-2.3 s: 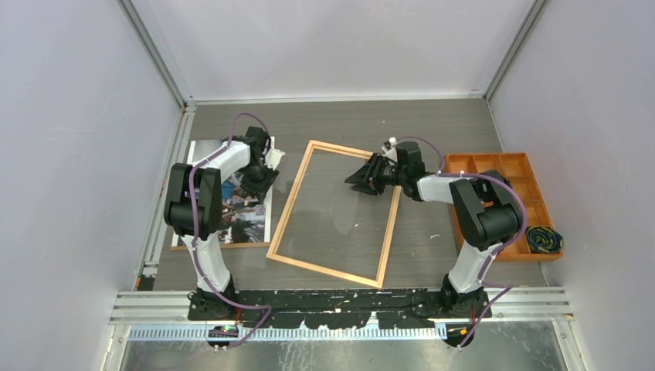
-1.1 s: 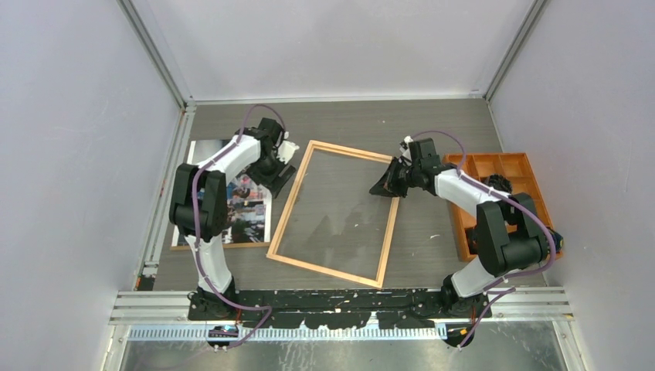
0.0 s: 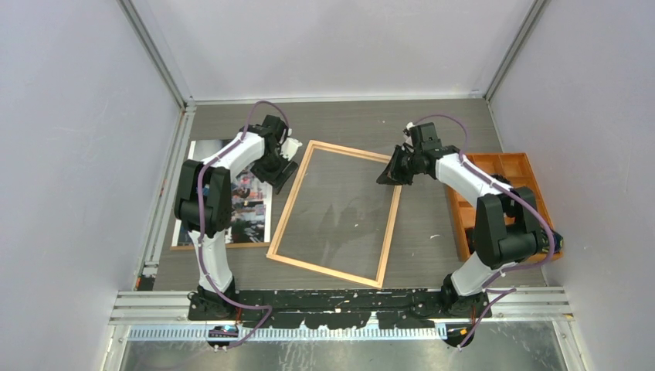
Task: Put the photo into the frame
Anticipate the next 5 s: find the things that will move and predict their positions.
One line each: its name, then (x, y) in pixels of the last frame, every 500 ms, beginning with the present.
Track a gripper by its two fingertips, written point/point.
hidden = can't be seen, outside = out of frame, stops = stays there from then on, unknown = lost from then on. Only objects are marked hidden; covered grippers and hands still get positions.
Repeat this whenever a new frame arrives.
robot's left gripper: (264, 182)/(278, 192) (264, 183)/(278, 192) (264, 184)/(278, 194) (265, 188)/(278, 198) (266, 192)/(280, 202) (267, 192)/(280, 202) (266, 191)/(279, 201) (266, 191)/(279, 201) (266, 191)/(279, 201) (267, 191)/(280, 201) (272, 193)/(284, 202)
robot's right gripper: (379, 181)/(379, 181) (380, 181)/(380, 181) (378, 179)/(378, 179) (377, 178)/(377, 178) (373, 172)/(373, 172) (372, 166)/(375, 169) (373, 166)/(374, 167) (370, 163)/(381, 171) (376, 168)/(395, 178) (379, 167)/(399, 178) (382, 166)/(401, 182)

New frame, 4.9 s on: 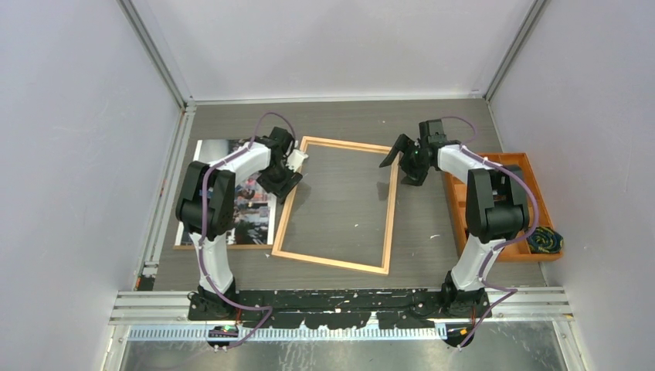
wooden picture frame: (341, 202) (347, 203) (353, 205) stops
clear glazing sheet: (341, 202) (347, 203) (353, 205) stops
robot's left gripper: (271, 192)/(283, 202) (275, 193)/(287, 204) (282, 181)/(294, 193) (176, 166)/(205, 169) (163, 190)/(188, 191) (169, 191)/(192, 192) (177, 187)/(199, 190) stops
robot's right gripper: (382, 166)/(401, 181) (384, 163)/(402, 179) (399, 153)/(418, 170) (294, 144)/(318, 150) (275, 170)/(297, 177) (271, 164)/(292, 171) (269, 162)/(288, 171) (268, 169)/(288, 173) (268, 175)/(288, 177) (268, 186)/(289, 186) (268, 189)/(288, 187)

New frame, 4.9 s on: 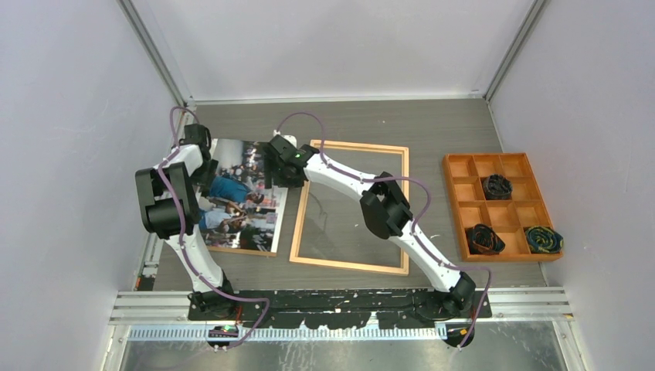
robot's left gripper: (179, 184)/(200, 190) (179, 183)/(201, 190) (180, 183)/(201, 190) (179, 167)/(203, 172) (184, 166)/(206, 169) (192, 163)/(214, 168) (194, 163)/(214, 169) (193, 163)/(213, 169) (194, 163)/(212, 169) (190, 164)/(214, 171) (162, 193)/(190, 197)
robot's right gripper: (268, 189)/(288, 187) (267, 188)/(288, 187) (252, 186)/(273, 184) (269, 157)/(292, 159) (279, 156)/(301, 161) (279, 151)/(300, 156) (274, 155)/(296, 157) (272, 162)/(294, 159) (263, 167)/(284, 163) (277, 150)/(300, 150) (269, 170)/(285, 168)

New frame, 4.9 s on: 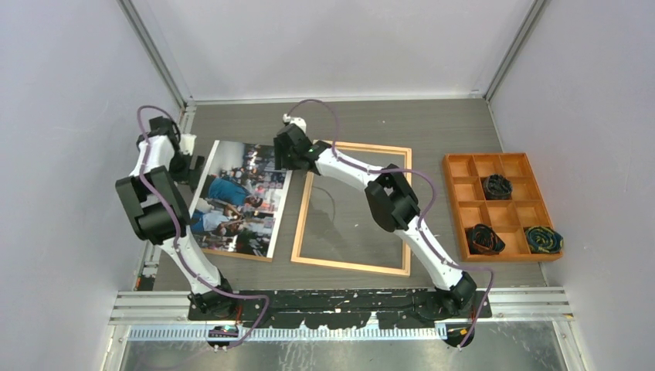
colour photo print: (243, 198) (243, 198) (244, 197) (246, 197) (248, 197) (249, 197) (252, 198) (255, 200) stops
brown backing board: (242, 201) (242, 201) (243, 200) (245, 200) (247, 200) (248, 200) (251, 201) (254, 203) stops
robot's left gripper: (166, 186)/(194, 191) (167, 211)/(194, 216) (162, 206)/(190, 210) (159, 193)/(187, 195) (170, 194)/(198, 197) (177, 185)/(201, 193) (184, 182)/(204, 193) (188, 181)/(208, 192) (180, 178)/(205, 187) (161, 227)/(186, 236) (165, 233)/(189, 241)
robot's right gripper: (276, 165)/(293, 164) (248, 176)/(263, 173) (275, 172)/(287, 171) (279, 173)/(295, 171) (287, 171)/(309, 174) (281, 167)/(300, 173) (281, 176)/(302, 176) (263, 189)/(284, 184) (280, 178)/(301, 178) (275, 194)/(295, 193) (252, 216)/(269, 211)

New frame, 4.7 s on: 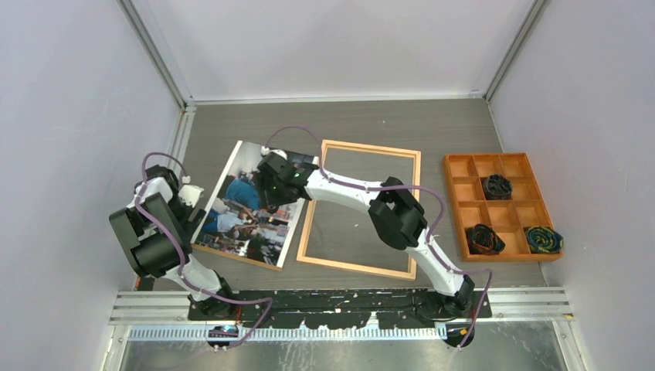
robot's left gripper: (163, 235)/(187, 244) (165, 233)/(189, 242) (164, 233)/(189, 242) (165, 230)/(191, 240) (168, 228)/(192, 238) (169, 228)/(193, 237) (167, 223)/(191, 232) (174, 188)/(199, 196) (194, 181)/(215, 189) stops
robot's right gripper: (261, 206)/(279, 202) (252, 215)/(269, 211) (256, 202)/(271, 199) (264, 180)/(280, 179) (275, 196)/(295, 196) (285, 200)/(302, 201) (300, 198)/(317, 200) (306, 174)/(318, 177) (313, 170)/(318, 172) (316, 169)/(316, 169) (308, 156)/(308, 156)

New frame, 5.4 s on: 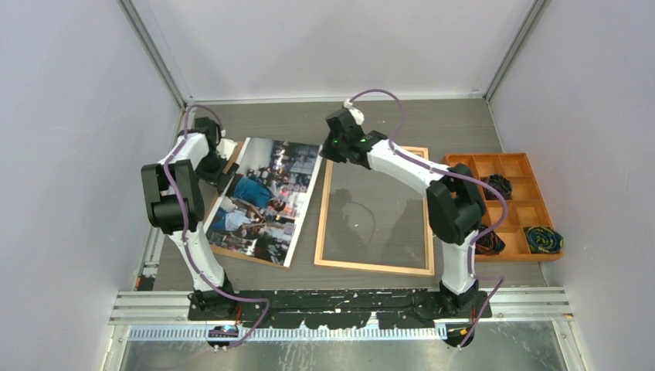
robot's right gripper: (323, 153)/(323, 153) (354, 168)/(356, 169) (292, 160)/(311, 167) (304, 171)/(323, 179) (309, 167)/(328, 176) (312, 159)/(329, 169) (308, 154)/(321, 164) (307, 158)/(318, 167) (304, 159)/(316, 166) (299, 165)/(314, 168) (300, 174)/(316, 175)

